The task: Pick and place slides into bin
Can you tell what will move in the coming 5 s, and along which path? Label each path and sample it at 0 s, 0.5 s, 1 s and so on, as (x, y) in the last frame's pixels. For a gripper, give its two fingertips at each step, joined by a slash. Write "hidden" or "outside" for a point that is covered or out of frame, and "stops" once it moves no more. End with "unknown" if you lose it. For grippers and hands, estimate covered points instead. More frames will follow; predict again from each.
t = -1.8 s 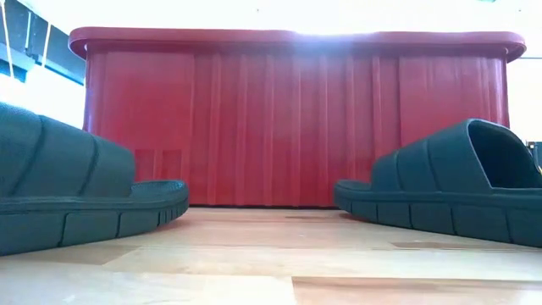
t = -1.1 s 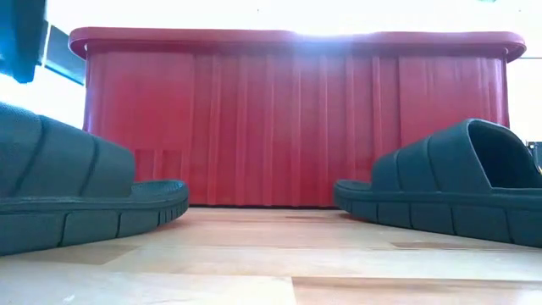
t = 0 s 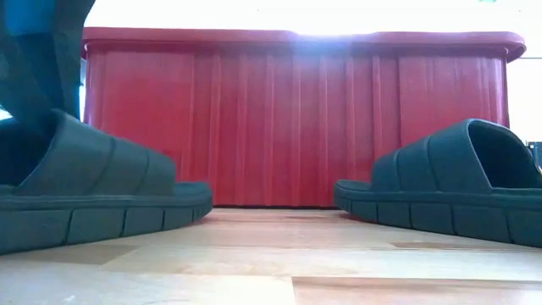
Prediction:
black slide sandal: (85, 186) (86, 147) hidden hidden hidden hidden hidden hidden hidden hidden hidden
left gripper: (41, 138)/(58, 141) (56, 86)/(71, 89) outside (222, 68)/(229, 68) (230, 90)/(237, 90) (232, 114)/(247, 114) (227, 128)/(255, 128) (220, 100)/(252, 100) (232, 43)/(242, 46) outside outside

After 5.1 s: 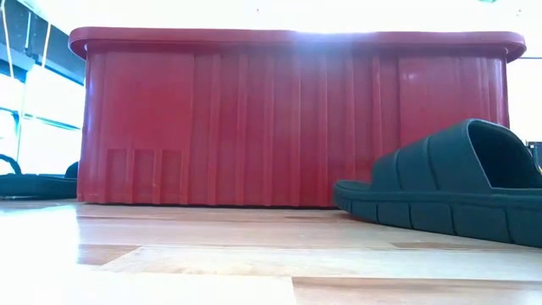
black slide sandal: (459, 187) (458, 141) (458, 94) (457, 47) hidden hidden (303, 5) (306, 16) (309, 25) hidden hidden
right gripper: outside outside outside outside outside outside outside (274, 3)/(283, 3) (273, 15)/(283, 15) (268, 49)/(278, 49) (262, 87)/(273, 87)

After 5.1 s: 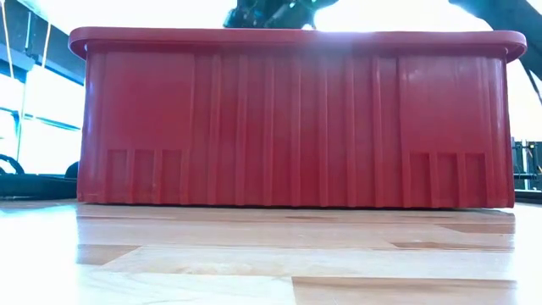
left gripper: outside outside outside outside outside outside outside outside outside (0, 87)/(24, 91) (0, 123)/(18, 126)
right gripper: (261, 97)/(271, 97) (253, 112)/(275, 112) (253, 95)/(287, 95) (269, 64)/(303, 64) outside outside outside outside (426, 11)/(431, 11) (421, 19)/(427, 20) (421, 18)/(427, 19)

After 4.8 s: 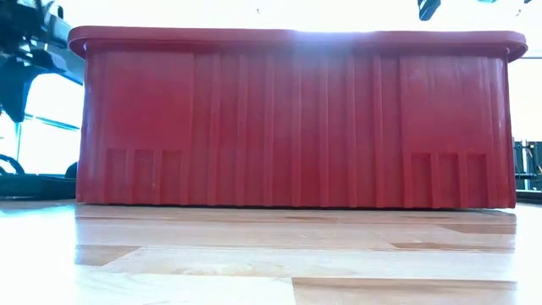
black slide sandal: (49, 184) (49, 184) (49, 184) (52, 184) (54, 184) (55, 181) (51, 159) (49, 149) (55, 161) (41, 178) (44, 140)
red plastic bin: (297, 117) (297, 117) (297, 117) (309, 118) (320, 117) (323, 116) (330, 106) (322, 88) (328, 110) (324, 115) (324, 115)
left gripper: (0, 119)/(19, 122) (0, 132)/(16, 135) (5, 159)/(26, 151) (14, 174)/(40, 163) (35, 181)/(51, 173) (35, 175)/(46, 167) (0, 137)/(2, 130) outside (1, 131)/(9, 124) (0, 162)/(2, 157) (0, 152)/(0, 149)

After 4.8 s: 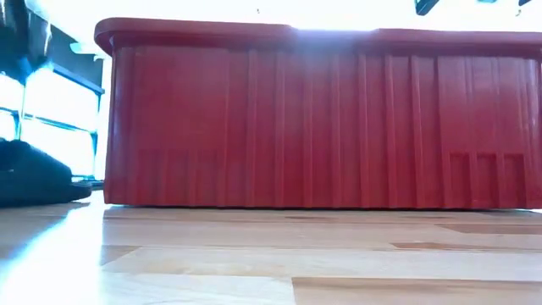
black slide sandal: (31, 176) (70, 68) hidden (284, 3) hidden hidden hidden hidden hidden hidden hidden
left gripper: (0, 152)/(0, 149) outside outside outside outside (194, 85)/(209, 86) (181, 72)/(211, 73) (174, 64)/(212, 66) outside outside outside
right gripper: (418, 14)/(423, 14) (417, 12)/(423, 14) (416, 11)/(422, 12) (417, 13)/(422, 14) (418, 9)/(423, 10) (419, 5)/(424, 6) (419, 6)/(425, 8) (420, 10)/(426, 12) (427, 15)/(433, 17) (464, 13)/(470, 16) (472, 22)/(479, 25)

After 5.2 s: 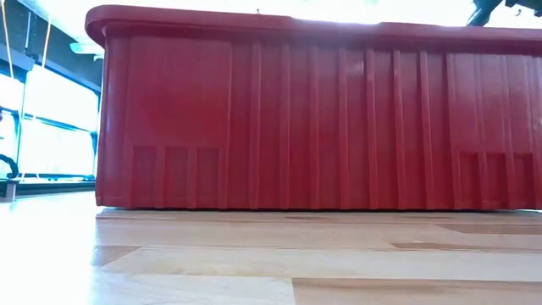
left gripper: outside outside (96, 9)/(103, 26) (121, 3)/(122, 49) (122, 12)/(120, 61) (126, 29)/(122, 66) (129, 50)/(126, 68) (129, 58)/(127, 68) stops
right gripper: (467, 27)/(474, 30) (464, 25)/(473, 40) (452, 2)/(464, 36) (438, 3)/(446, 34) (449, 0)/(431, 11) (435, 5)/(430, 24) (432, 11)/(434, 25) (431, 14)/(433, 18) stops

